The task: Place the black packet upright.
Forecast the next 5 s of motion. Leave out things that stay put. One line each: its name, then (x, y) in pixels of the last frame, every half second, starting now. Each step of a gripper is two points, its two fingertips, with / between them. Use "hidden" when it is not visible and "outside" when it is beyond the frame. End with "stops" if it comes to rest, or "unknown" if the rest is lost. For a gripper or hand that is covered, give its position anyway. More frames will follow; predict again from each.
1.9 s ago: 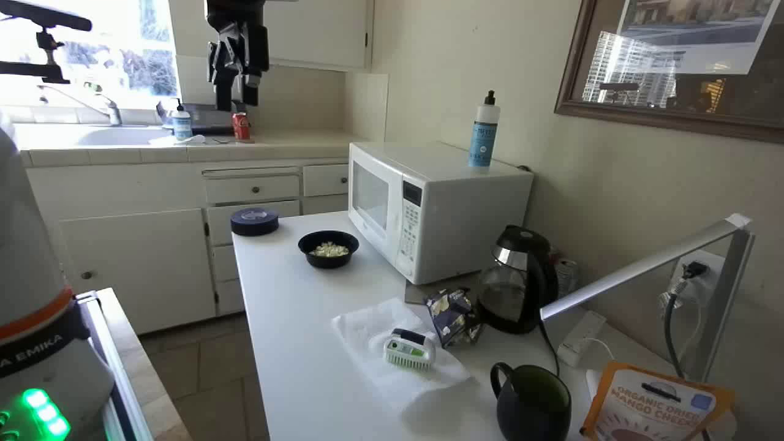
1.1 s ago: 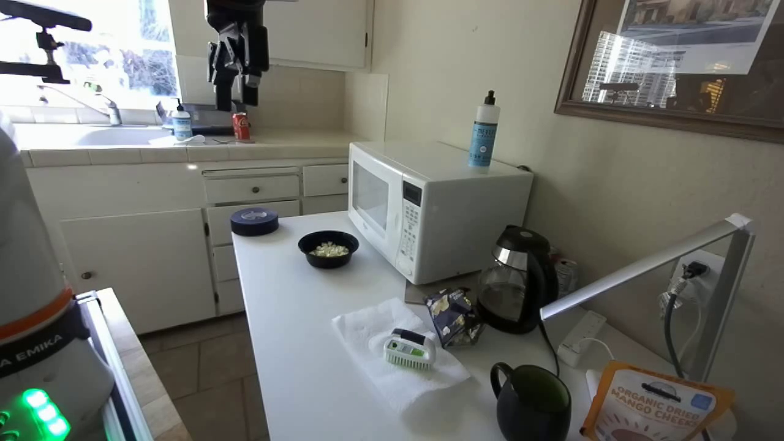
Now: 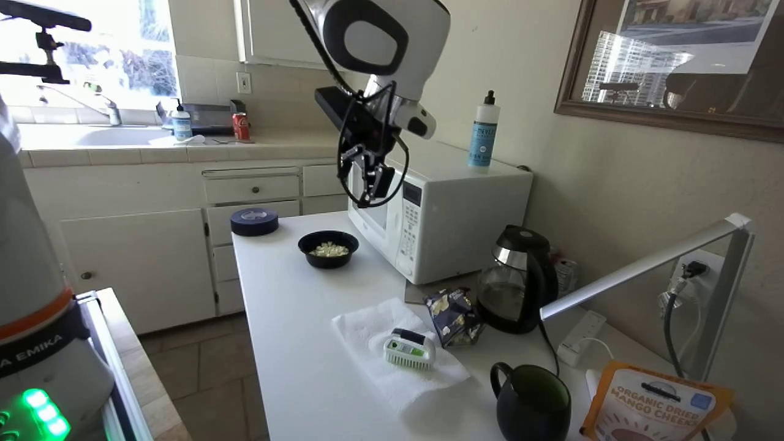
gripper: (360, 207)/(341, 180) (416, 226)/(396, 197) (446, 253)/(425, 221) (443, 251)/(423, 220) (467, 297)/(451, 261) (478, 339)/(464, 300) (462, 341)/(452, 302) (459, 328)/(451, 289) (460, 327)/(452, 293) (461, 326)/(454, 296) (450, 310)/(445, 283)

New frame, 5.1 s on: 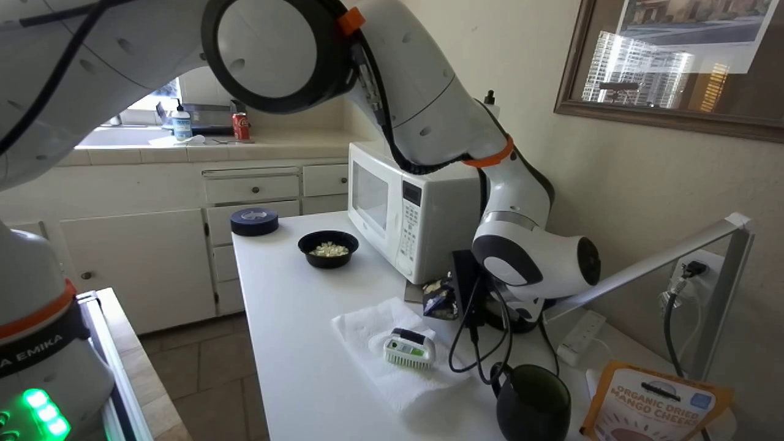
black snack packet: (452, 301) (455, 292) (463, 277) (461, 268) (460, 259) (458, 256) (457, 271) (451, 279) (463, 285) (467, 290) (457, 292)
gripper: (447, 304)/(444, 283) (448, 287)/(448, 286) (449, 274)/(449, 273) (440, 249)/(439, 249) (442, 245)/(441, 245) (447, 244)/(447, 244) (444, 261)/(443, 261) (441, 264)/(440, 264) (460, 267)/(459, 267) (460, 279)/(459, 279) (453, 271)/(453, 271)

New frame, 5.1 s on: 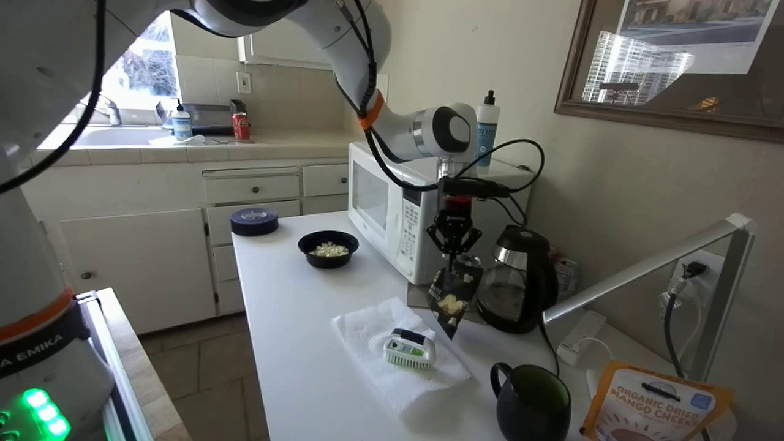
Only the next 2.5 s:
black snack packet: (454, 293) (457, 299) (460, 305) (459, 308) stops
gripper: (453, 271)/(452, 271) (452, 282)/(451, 282) (464, 278)/(444, 277) (477, 247)/(440, 241) (490, 225)/(452, 213) (498, 213)/(461, 197)

